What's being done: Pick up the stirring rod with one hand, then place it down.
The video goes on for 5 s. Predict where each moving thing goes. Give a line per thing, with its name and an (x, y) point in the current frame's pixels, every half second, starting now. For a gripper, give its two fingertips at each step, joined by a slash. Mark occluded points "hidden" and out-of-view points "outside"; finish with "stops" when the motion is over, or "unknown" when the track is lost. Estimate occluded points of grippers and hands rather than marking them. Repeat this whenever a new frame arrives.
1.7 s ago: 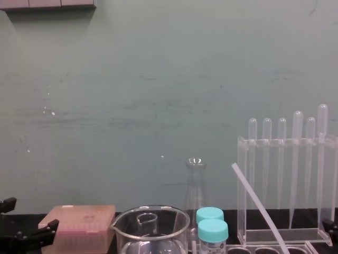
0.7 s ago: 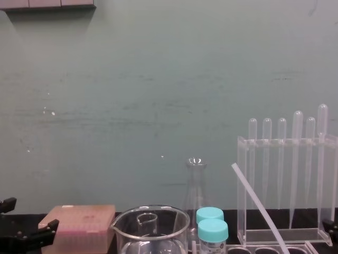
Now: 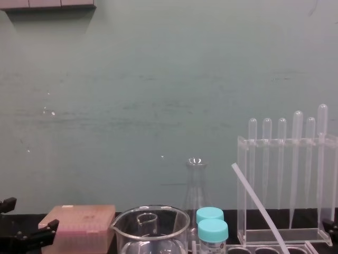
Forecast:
white stirring rod: (270, 225) (270, 225) (270, 225) (270, 225) (270, 225) (270, 225) (270, 225) (270, 225) (271, 225) (271, 220) (272, 178)
right black gripper: (325, 224)/(337, 206) (292, 193)/(312, 174) (259, 162)/(286, 142) (234, 154)/(264, 136) (228, 185)/(256, 173) (228, 198)/(257, 185) (229, 197)/(256, 185) (233, 195)/(251, 186) (240, 192)/(249, 188) (243, 186)/(250, 184) (249, 138)/(256, 136)

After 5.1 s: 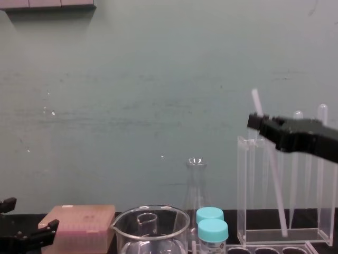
white stirring rod: (272, 163) (287, 151) (292, 161) stops
right black gripper: (251, 121)/(258, 119) (269, 110)/(277, 107) (274, 121)/(281, 118) stops

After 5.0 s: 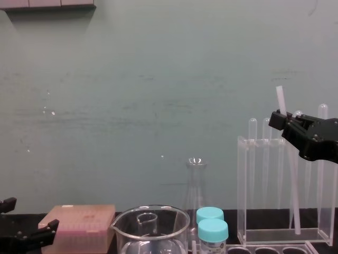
white stirring rod: (291, 160) (291, 160) (291, 159) (288, 160) (284, 172) (279, 197) (277, 210) (275, 216) (271, 222) (270, 225) (270, 225)
right black gripper: (273, 120)/(280, 117) (273, 120)/(280, 117) (273, 119)/(280, 116) (270, 119)/(277, 116) (265, 131)/(272, 128) (257, 160)/(264, 156) (254, 175)/(260, 171) (251, 177)/(259, 170) (247, 178)/(259, 167) (242, 180)/(261, 162) (261, 154)/(290, 135)

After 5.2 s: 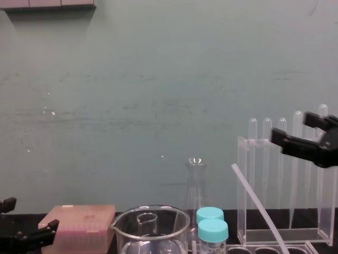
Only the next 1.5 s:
right black gripper: (275, 135)/(307, 119) (297, 175)/(332, 158) stops

